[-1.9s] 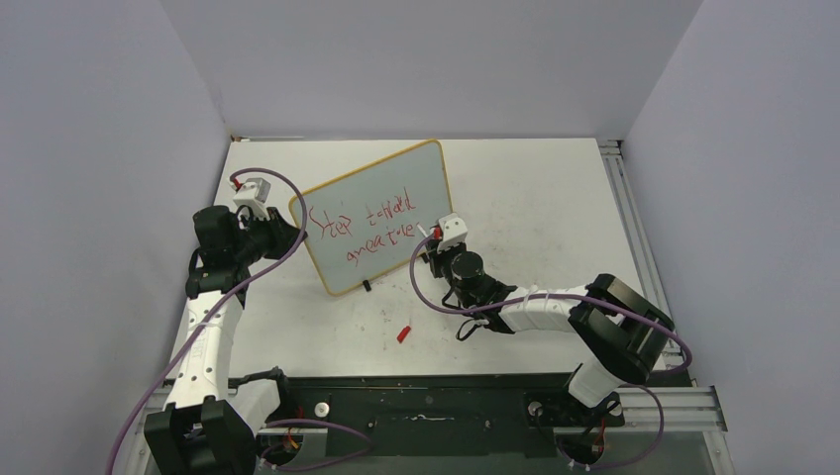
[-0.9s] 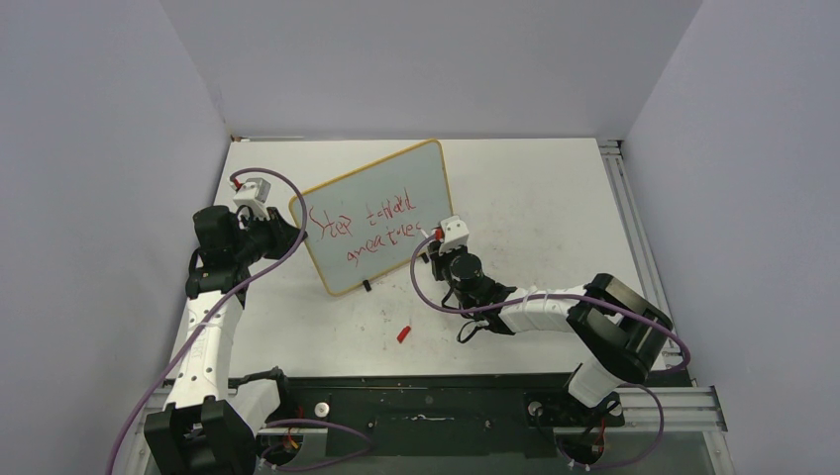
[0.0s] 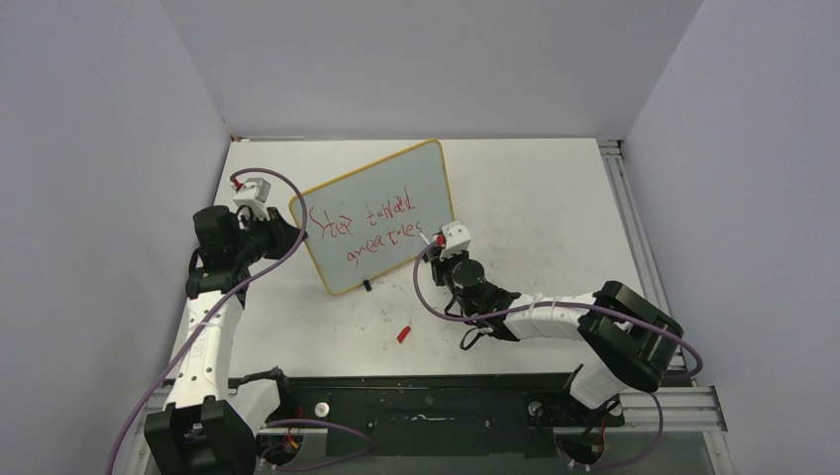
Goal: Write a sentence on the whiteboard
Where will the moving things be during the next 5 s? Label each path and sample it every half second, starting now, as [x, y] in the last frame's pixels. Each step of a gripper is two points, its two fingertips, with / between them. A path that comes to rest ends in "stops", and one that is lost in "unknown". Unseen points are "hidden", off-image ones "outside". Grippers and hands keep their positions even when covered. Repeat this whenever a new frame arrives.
white marker pen: [436, 249] [440, 242] [441, 239] [441, 241] [442, 243] [443, 244] [446, 246] [449, 248] [451, 247] [462, 242] [473, 239]
robot's right gripper: [431, 250]/[436, 247] [436, 240]/[441, 238] [436, 237]/[441, 236] [434, 240]/[438, 238] [436, 242]/[441, 241] [439, 245]/[444, 244] [434, 254]/[439, 252] [446, 250]/[451, 249] [446, 248]/[451, 246] [449, 243]/[454, 241] [469, 237]/[474, 236]

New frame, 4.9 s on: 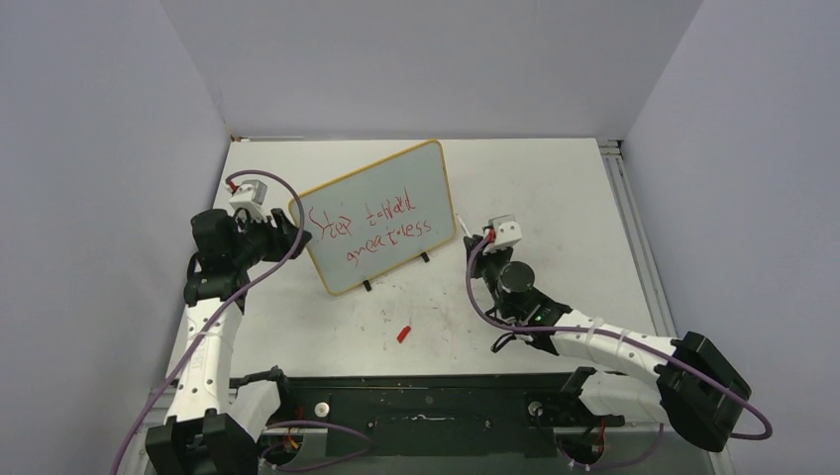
white marker pen: [471, 237] [483, 246] [492, 258] [492, 280] [494, 297] [493, 306] [494, 309] [493, 307] [482, 295] [472, 297] [465, 312]
red marker cap: [403, 335] [403, 335] [403, 335] [403, 335] hidden hidden hidden [405, 329] [407, 313] [411, 311] [415, 323]
robot's left gripper: [291, 232]/[309, 233] [271, 234]/[302, 233] [296, 224]/[328, 231] [369, 287]/[392, 301] [396, 318]/[417, 332] [401, 325]/[414, 333] [399, 331]/[406, 336] [403, 332]/[406, 333] [402, 297]/[404, 299] [409, 314]/[410, 317] [412, 323]/[413, 325]
robot's right gripper: [468, 237]/[473, 235] [484, 247]/[490, 246] [485, 255]/[491, 254] [486, 279]/[491, 278] [488, 296]/[493, 296] [485, 307]/[490, 306] [485, 309]/[490, 308] [484, 310]/[489, 309] [474, 292]/[479, 291] [464, 301]/[467, 299] [456, 312]/[458, 310]

